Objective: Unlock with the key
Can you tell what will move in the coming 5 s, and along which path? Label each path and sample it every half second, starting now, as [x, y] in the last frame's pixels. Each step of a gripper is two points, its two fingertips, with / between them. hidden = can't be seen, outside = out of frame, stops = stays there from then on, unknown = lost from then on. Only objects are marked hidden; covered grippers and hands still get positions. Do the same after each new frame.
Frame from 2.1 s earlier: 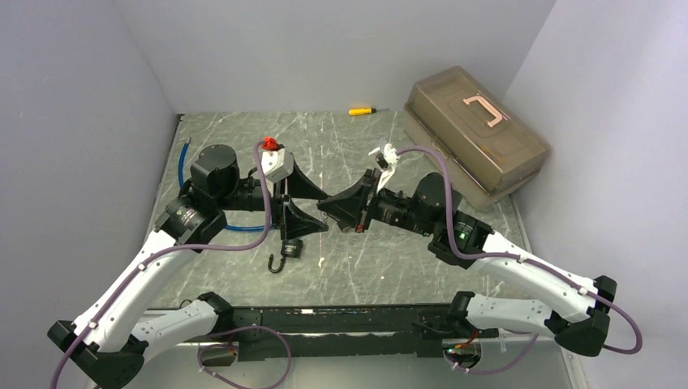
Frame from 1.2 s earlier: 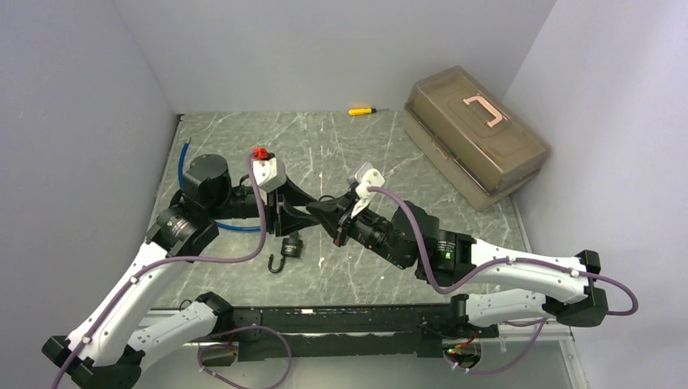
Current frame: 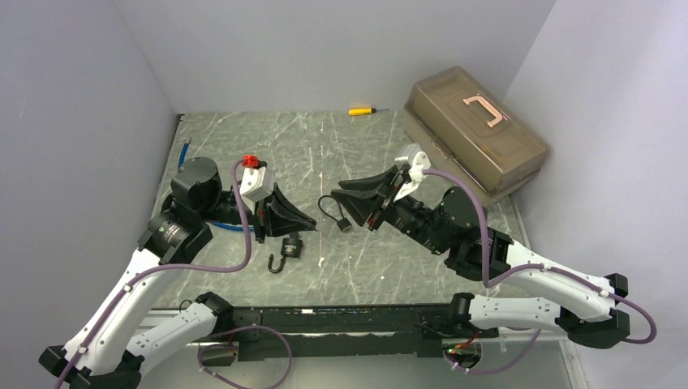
small silver keys: [317, 229] [317, 213] [314, 216] [311, 219] [311, 223] [316, 229] [315, 227] [311, 223] [309, 222] [309, 221] [309, 230]
robot's left gripper: [314, 225]/[314, 225] [314, 208]/[314, 208] [313, 211]/[313, 211] [310, 212]/[310, 212] [311, 204]/[310, 225] [313, 211]/[311, 236] [316, 223]/[312, 243] [313, 231]/[312, 236] [311, 234]/[311, 234] [305, 221]/[305, 221] [303, 229]/[303, 229]
robot's right gripper: [332, 189]/[339, 182] [316, 241]/[323, 210] [302, 226]/[306, 208] [304, 218]/[304, 218] [320, 218]/[320, 218] [322, 230]/[322, 230] [317, 228]/[317, 227] [312, 222]/[312, 221] [311, 220]/[311, 220] [321, 223]/[321, 221] [323, 239]/[328, 213]

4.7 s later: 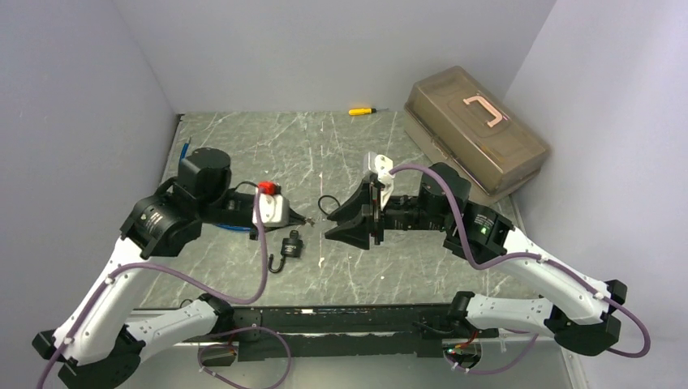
small silver keys: [310, 221] [309, 234] [315, 234] [315, 233] [315, 233] [317, 233] [319, 234] [318, 232] [318, 233] [318, 235] [318, 239]
robot's right gripper: [325, 233]/[327, 217] [324, 232]/[329, 207] [319, 224]/[320, 212] [316, 226]/[315, 220] [317, 227]/[316, 224] [316, 229]/[314, 224] [322, 219]/[322, 212] [316, 223]/[315, 220] [315, 227]/[314, 223] [316, 229]/[316, 229] [322, 239]/[318, 234]

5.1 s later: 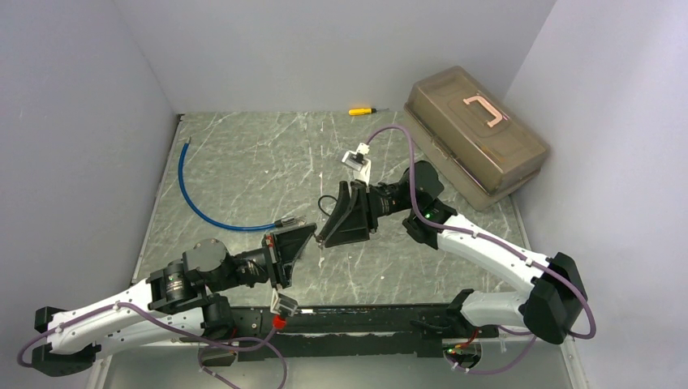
small silver keys: [318, 240] [318, 241] [317, 239] [321, 233] [336, 230] [357, 230] [376, 224] [383, 216] stops
black cable-loop padlock: [334, 213] [334, 213] [334, 213] [334, 213] [334, 213] [334, 213] [334, 213] [334, 213] [334, 212] [328, 203] [308, 199]
robot's left gripper: [317, 227]/[317, 227] [316, 226]/[316, 226] [315, 224]/[315, 224] [318, 216]/[310, 215] [282, 161]/[289, 198] [307, 193]/[298, 225] [345, 202]/[324, 223] [353, 218]/[335, 230] [348, 226]/[343, 229] [343, 210]/[339, 214] [317, 232]/[313, 237]
robot's right gripper: [324, 242]/[318, 236] [318, 237]/[317, 236] [316, 234]/[315, 234] [324, 232]/[324, 232] [338, 230]/[338, 230] [361, 229]/[361, 229] [379, 221]/[379, 221] [386, 213]/[386, 213] stops

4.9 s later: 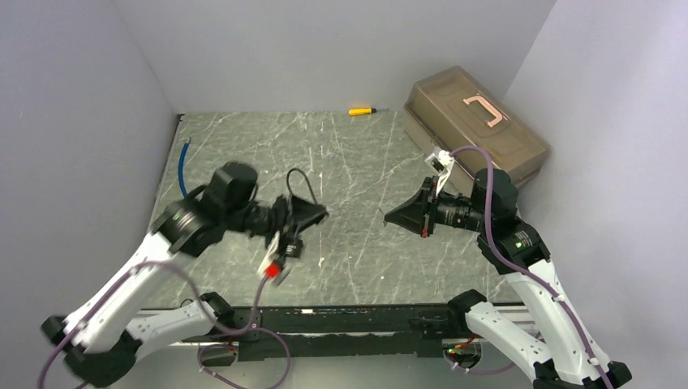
black cable-loop padlock: [307, 194] [312, 212] [314, 218] [307, 243] [286, 266] [277, 285] [279, 291] [282, 292] stops
robot's left gripper: [323, 213]/[319, 219] [325, 233]/[322, 240] [327, 233]/[325, 241] [315, 242]/[311, 253] [307, 258]/[304, 264] [304, 277]/[301, 281] [306, 281]/[304, 284] [314, 292]/[312, 296] stops
robot's right gripper: [385, 215]/[386, 215] [381, 217]/[381, 216] [379, 216]/[379, 216] [371, 216]/[371, 216] [358, 245]/[358, 245] [335, 262]/[335, 261] [336, 274]/[336, 274] [336, 287]/[336, 287] stops

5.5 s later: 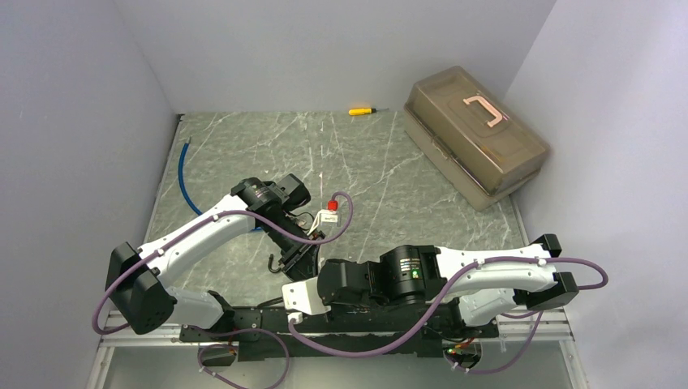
black cable-loop padlock: [286, 293] [286, 290] [286, 290] [285, 284] [285, 280] [282, 267] [286, 252] [293, 254] [300, 260] stops
robot's left gripper: [317, 291]/[316, 294] [316, 283]/[316, 286] [316, 283]/[315, 286] [317, 274]/[316, 278] [315, 274]/[314, 278] [306, 258]/[308, 261] [304, 245]/[307, 247] [314, 252]/[317, 255] [320, 241]/[325, 249] [312, 219]/[317, 235] [308, 223]/[312, 241]
robot's right gripper: [333, 286]/[333, 285] [332, 284]/[332, 283] [331, 284]/[331, 284] [329, 287]/[329, 287] [332, 280]/[332, 280] [341, 298]/[347, 275] [332, 302]/[338, 280] [330, 307]/[334, 289] [326, 304]/[327, 297] [335, 289]/[335, 289] [340, 258]/[340, 258]

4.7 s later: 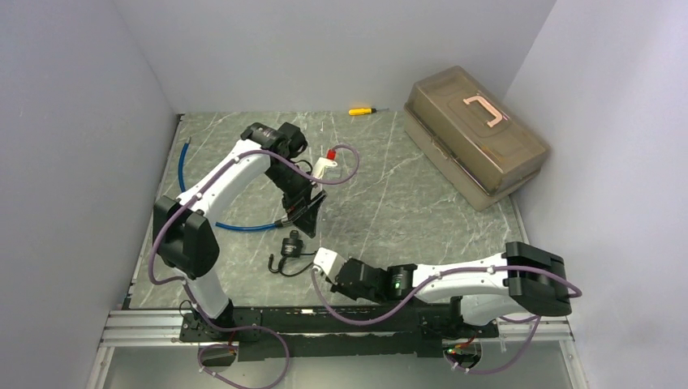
small silver keys: hidden hidden hidden [321, 222] [321, 220] [320, 221] [318, 223] [316, 225] [316, 227] [308, 232] [298, 238]
robot's left gripper: [310, 219]/[315, 236] [312, 230]/[312, 250] [321, 227]/[316, 254] [326, 226]/[324, 242] [325, 238]/[324, 241] [320, 236]/[320, 236] [321, 221]/[320, 244] [320, 231]/[320, 235] [317, 233]/[317, 233] [308, 237]/[308, 237] [304, 244]/[304, 244]
robot's right gripper: [337, 277]/[337, 277] [338, 246]/[338, 246] [328, 225]/[328, 225] [323, 221]/[323, 221] [324, 215]/[324, 215] [324, 216]/[324, 216] [319, 221]/[319, 221] [317, 221]/[317, 221] [321, 219]/[321, 219] [320, 229]/[325, 223] [297, 241]/[300, 233]

